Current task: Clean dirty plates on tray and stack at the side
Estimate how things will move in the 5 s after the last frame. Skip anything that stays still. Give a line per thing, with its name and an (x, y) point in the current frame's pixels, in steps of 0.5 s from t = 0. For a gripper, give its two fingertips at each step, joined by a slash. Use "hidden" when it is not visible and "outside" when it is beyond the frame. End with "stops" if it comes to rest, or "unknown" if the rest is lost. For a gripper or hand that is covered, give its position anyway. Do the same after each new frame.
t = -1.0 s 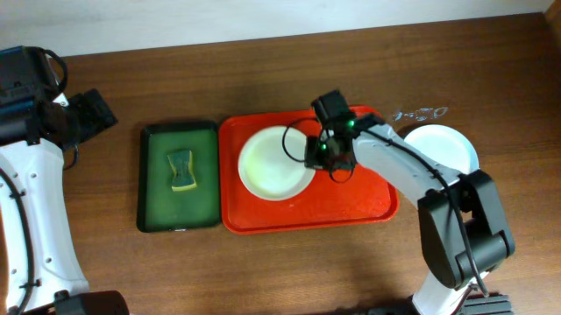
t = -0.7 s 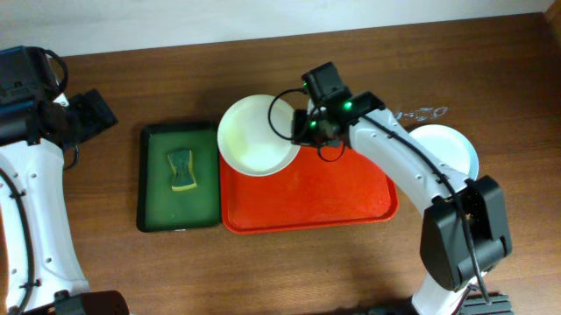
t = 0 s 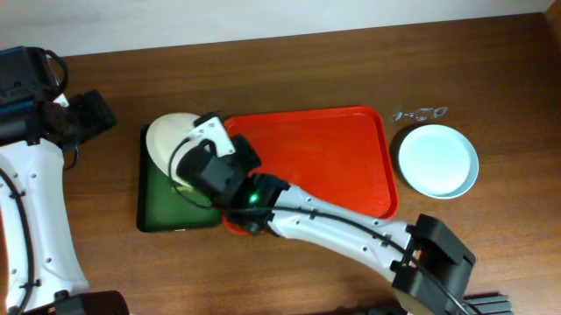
white plate: (181, 150) (169, 145) (225, 129) (281, 112) (341, 130) (401, 148) (437, 159) stops
robot's right gripper: (224, 136)/(224, 136) (193, 135)/(193, 134) (230, 133)/(230, 133) (328, 114)/(328, 114) (471, 155)/(472, 155) (479, 177)/(484, 182) (460, 179)/(483, 196) (372, 162)/(408, 172) (347, 170)/(383, 173) (370, 157)/(414, 152) (464, 271)/(535, 250)

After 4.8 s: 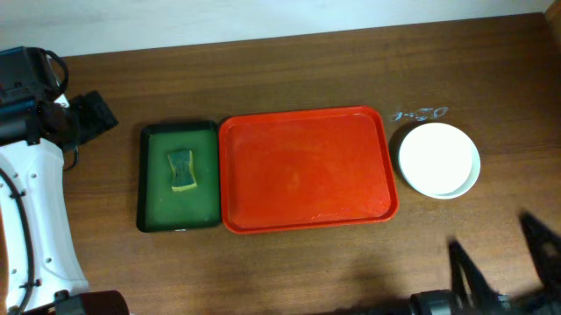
robot's left gripper: (58, 144)/(104, 117) (58, 144)/(104, 117) (58, 144)/(104, 117) (58, 144)/(104, 117) (58, 144)/(104, 117) (58, 144)/(103, 117) outside/(51, 144) (40, 276)/(97, 243) (90, 203)/(142, 196) (127, 214)/(172, 205) (127, 214)/(172, 205)
robot's right gripper: (456, 240)/(525, 217) (432, 225)/(495, 209) (398, 174)/(450, 162) (380, 186)/(424, 179) stops

